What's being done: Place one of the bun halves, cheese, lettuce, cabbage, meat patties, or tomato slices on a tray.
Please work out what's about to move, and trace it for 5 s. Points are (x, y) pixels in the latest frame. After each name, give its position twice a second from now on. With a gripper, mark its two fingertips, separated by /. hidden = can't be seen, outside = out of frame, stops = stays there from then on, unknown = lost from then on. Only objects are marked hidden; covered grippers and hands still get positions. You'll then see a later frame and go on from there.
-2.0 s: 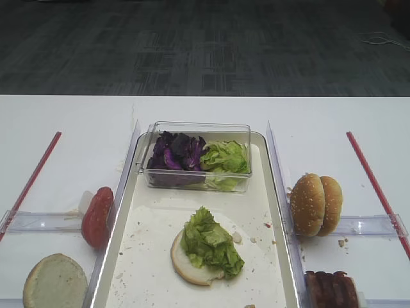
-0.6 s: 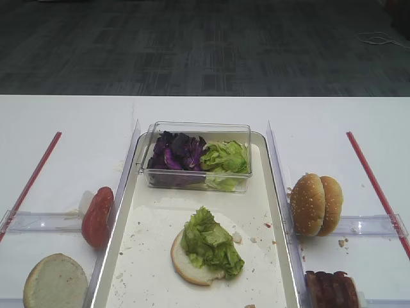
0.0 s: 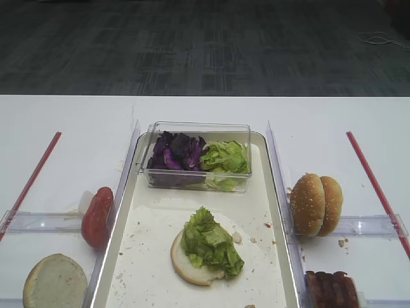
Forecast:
robot's left gripper: outside outside outside outside outside/(1, 194) outside/(27, 196) (58, 203)/(103, 206) (85, 197)/(128, 198) (92, 201)/(133, 205) (96, 205)/(136, 210) (99, 210)/(138, 215)

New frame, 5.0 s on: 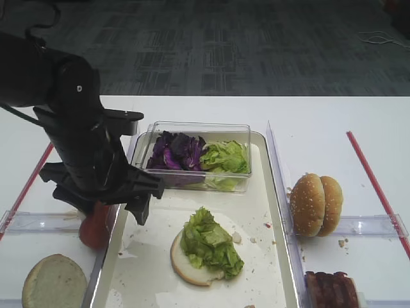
red tomato slices: (99, 218) (99, 220) (98, 220) (97, 221) (97, 221) (101, 220) (120, 217) (140, 213) (224, 188) (225, 203) (216, 228)
robot's left gripper: (99, 212)/(138, 217) (100, 214)/(129, 219) (97, 213)/(116, 218) (97, 214)/(105, 216) (98, 215)/(103, 216) (98, 211)/(102, 212) (93, 195)/(98, 196) (133, 207)/(137, 208) (221, 186)/(225, 184) (225, 193)/(229, 192) (218, 223)/(221, 222)

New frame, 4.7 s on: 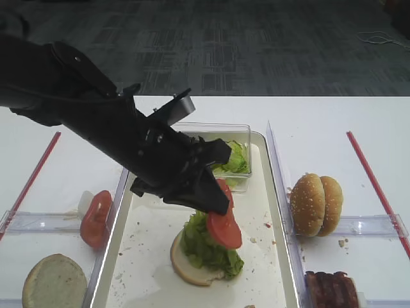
red tomato slices: (223, 214) (211, 238) (209, 241) (211, 248) stops
robot's left gripper: (223, 210)/(227, 209) (212, 234)/(216, 233) (206, 239)/(210, 238) (202, 239)/(215, 238) (191, 241)/(215, 239) (188, 229)/(216, 226) (190, 202)/(219, 199) (189, 182)/(219, 178) (148, 193)/(179, 196) (85, 196)/(118, 206) (37, 182)/(73, 183)

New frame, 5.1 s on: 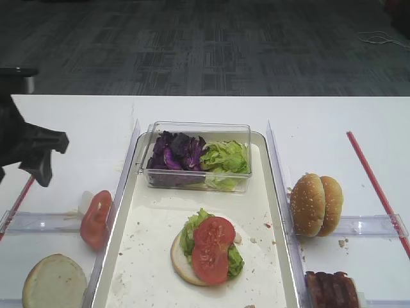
robot's left gripper: (9, 179)/(46, 179) outside/(2, 186) outside outside outside outside stops

